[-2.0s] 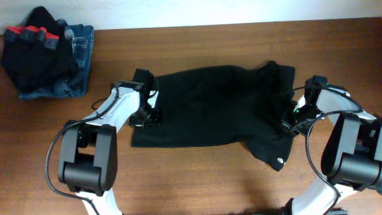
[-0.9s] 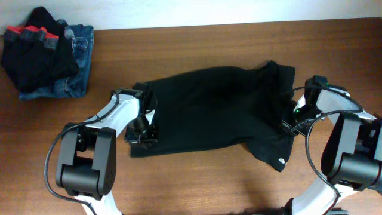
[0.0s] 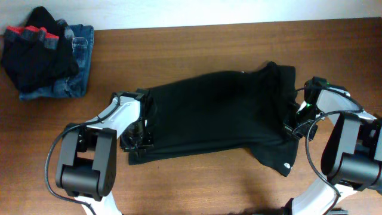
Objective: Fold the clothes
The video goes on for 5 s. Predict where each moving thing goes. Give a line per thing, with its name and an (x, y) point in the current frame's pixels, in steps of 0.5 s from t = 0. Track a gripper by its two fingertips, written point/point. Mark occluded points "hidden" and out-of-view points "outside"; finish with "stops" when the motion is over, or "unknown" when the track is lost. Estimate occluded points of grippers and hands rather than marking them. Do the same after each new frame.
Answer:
robot's left gripper: (138, 155)/(139, 155) (130, 143)/(134, 143) (129, 132)/(151, 128) (128, 130)/(155, 126) stops
robot's right gripper: (287, 140)/(287, 140) (298, 132)/(303, 135) (272, 91)/(286, 102) (247, 78)/(262, 90) (253, 77)/(268, 91) (249, 78)/(262, 90) (249, 84)/(259, 93) (253, 86)/(255, 88) (265, 81)/(266, 82) (276, 89)/(278, 90) (273, 93)/(277, 95)

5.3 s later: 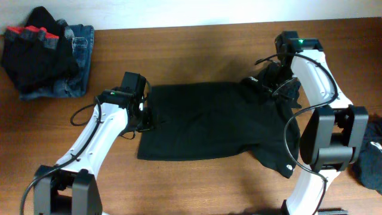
robot's left gripper: (127, 130)/(156, 125) (128, 129)/(156, 124) (151, 113)/(177, 115) (158, 109)/(181, 113) (155, 121)/(176, 122) (153, 122)/(175, 122) (156, 120)/(173, 120) (151, 125)/(168, 123) (152, 123)/(165, 122) (158, 122)/(160, 122) (153, 121)/(153, 121)
robot's right gripper: (268, 97)/(275, 101) (258, 95)/(278, 104) stops

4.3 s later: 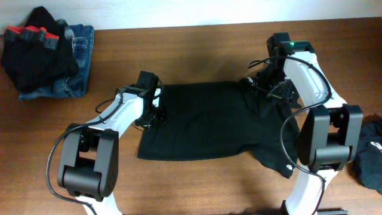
black t-shirt: (226, 119) (224, 119) (222, 118) (219, 118) (214, 117) (209, 117) (206, 117) stops
robot's left gripper: (156, 122)/(161, 122) (156, 123)/(156, 123) (148, 114)/(149, 114) (144, 114)/(145, 114) (136, 113)/(138, 113) (135, 113)/(137, 113) (127, 114)/(130, 113) (123, 115)/(125, 115) (118, 117)/(122, 116) (105, 124)/(127, 122) (104, 123)/(133, 118)
robot's right gripper: (257, 94)/(279, 103) (257, 94)/(279, 103) (257, 94)/(279, 103) (256, 94)/(279, 103) (254, 102)/(276, 110) (249, 102)/(268, 109) (248, 102)/(267, 109) (249, 102)/(267, 109) (249, 102)/(267, 109) (249, 102)/(272, 110) (260, 103)/(289, 111)

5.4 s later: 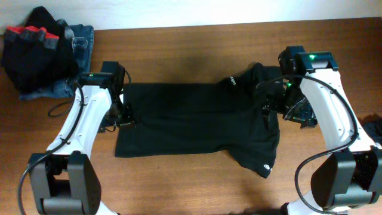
robot's left gripper: (106, 131)/(136, 125) (104, 145)/(135, 139) (108, 159)/(137, 153) (115, 159)/(143, 152) stops
robot's right gripper: (269, 118)/(301, 126) (253, 146)/(285, 147) (249, 166)/(280, 173) (241, 172)/(269, 185) (242, 171)/(269, 184) (245, 167)/(270, 182) (250, 165)/(275, 180) (257, 173)/(263, 176) (261, 170)/(261, 170) (252, 144)/(255, 145) (248, 125)/(252, 127)

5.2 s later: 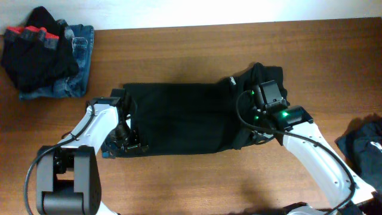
robot's left gripper: (116, 157)/(144, 149) (116, 157)/(144, 149) (116, 156)/(144, 149) (116, 156)/(144, 149) (116, 155)/(144, 148) (116, 155)/(144, 148) (114, 150)/(142, 144) (121, 157)/(147, 143) (137, 172)/(157, 153) (132, 168)/(152, 148) (130, 162)/(150, 143)
robot's right gripper: (249, 120)/(253, 122) (250, 115)/(251, 115) (259, 105)/(259, 105) (266, 103)/(266, 103) (268, 104)/(268, 104) (263, 98)/(275, 110) (255, 93)/(273, 112) (249, 93)/(266, 112) (245, 89)/(261, 108) (248, 79)/(266, 96) (240, 92)/(261, 106)

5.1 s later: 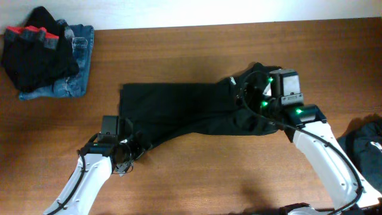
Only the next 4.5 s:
robot's left gripper: (130, 162)/(150, 143) (131, 164)/(150, 144) (131, 163)/(149, 144) (125, 163)/(141, 142) (125, 160)/(134, 147) (131, 157)/(131, 157) (127, 145)/(127, 145) (119, 132)/(119, 132) (114, 121)/(114, 121) (108, 113)/(108, 113)

